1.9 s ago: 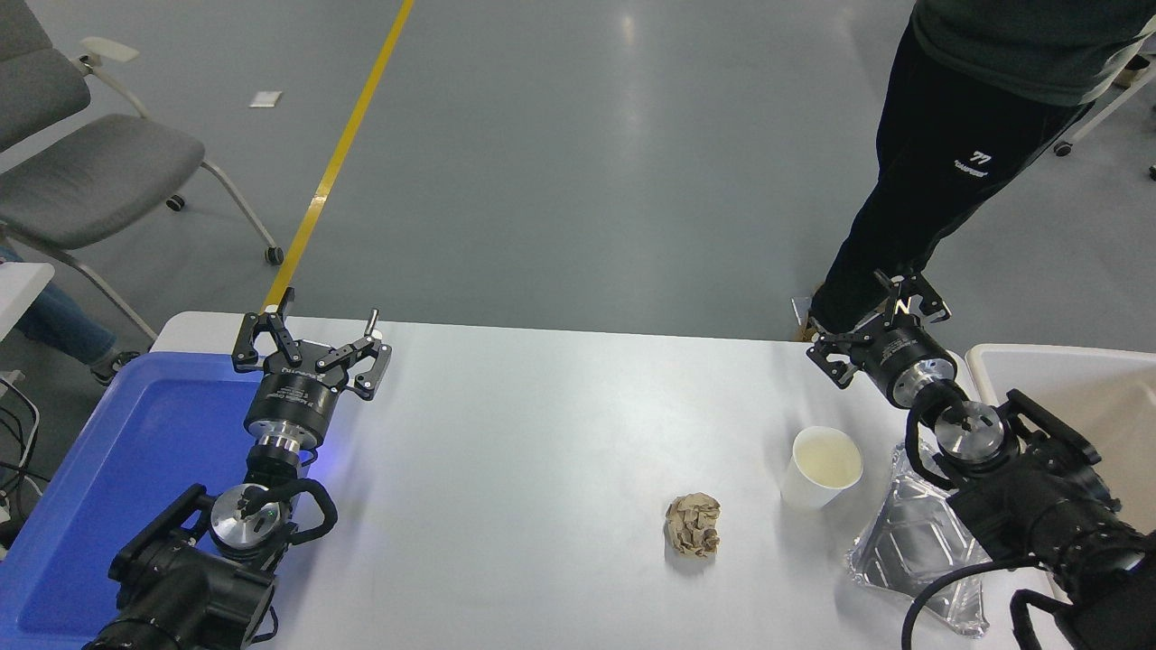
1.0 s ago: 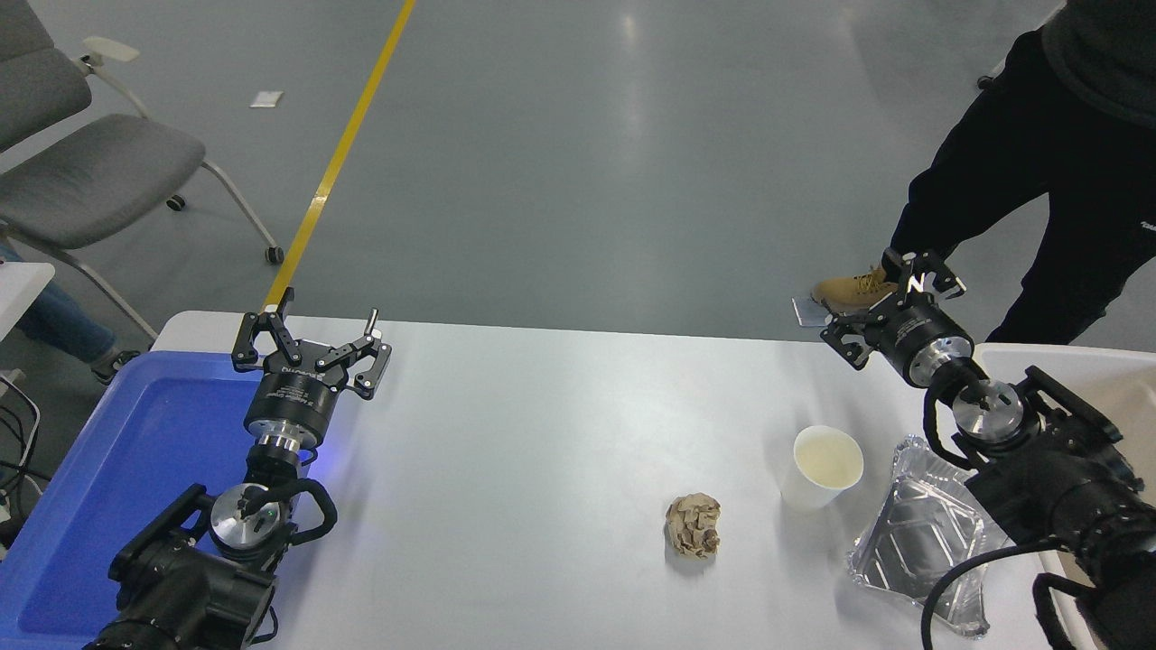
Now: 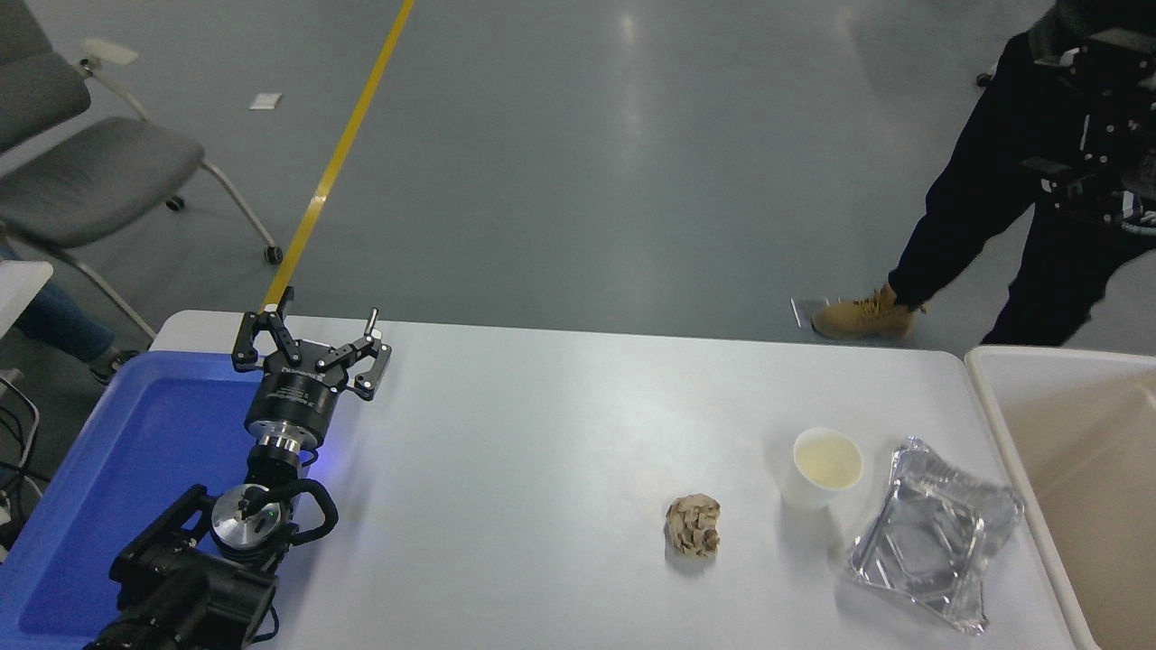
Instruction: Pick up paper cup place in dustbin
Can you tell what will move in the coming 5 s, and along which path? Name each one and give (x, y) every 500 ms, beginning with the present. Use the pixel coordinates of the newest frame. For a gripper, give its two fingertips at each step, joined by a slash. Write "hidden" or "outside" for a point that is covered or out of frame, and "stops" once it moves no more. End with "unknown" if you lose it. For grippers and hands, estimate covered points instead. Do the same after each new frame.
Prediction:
robot's right gripper: (1047, 71)/(1033, 165) (985, 98)/(1037, 171) (848, 226)/(942, 247) (813, 321)/(913, 314) (816, 335)/(914, 332) (840, 343)/(929, 329) (826, 393)/(903, 379) (830, 432)/(902, 415) (829, 455)/(899, 436) (834, 463)/(887, 450) (861, 456)/(861, 456)

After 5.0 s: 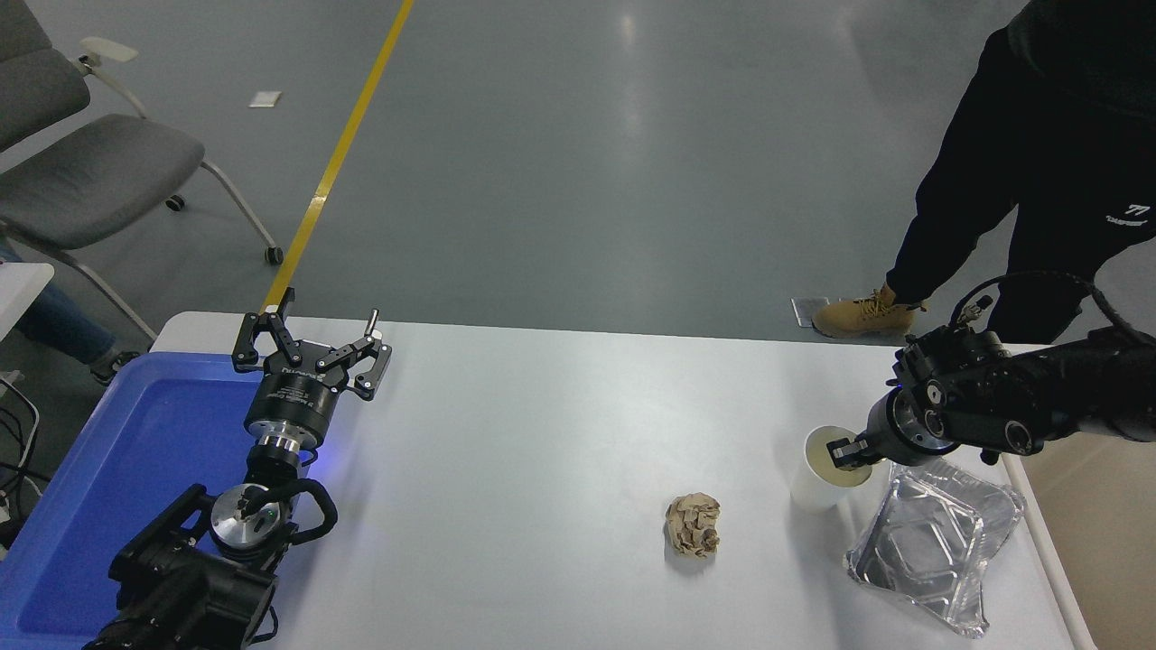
white paper cup: (831, 468) (842, 453) (949, 301) (1103, 182) hidden hidden hidden (1107, 543) hidden hidden hidden
robot's right gripper: (861, 456)/(861, 456) (876, 424)/(876, 424) (980, 288)/(980, 288) outside outside outside outside outside outside outside outside

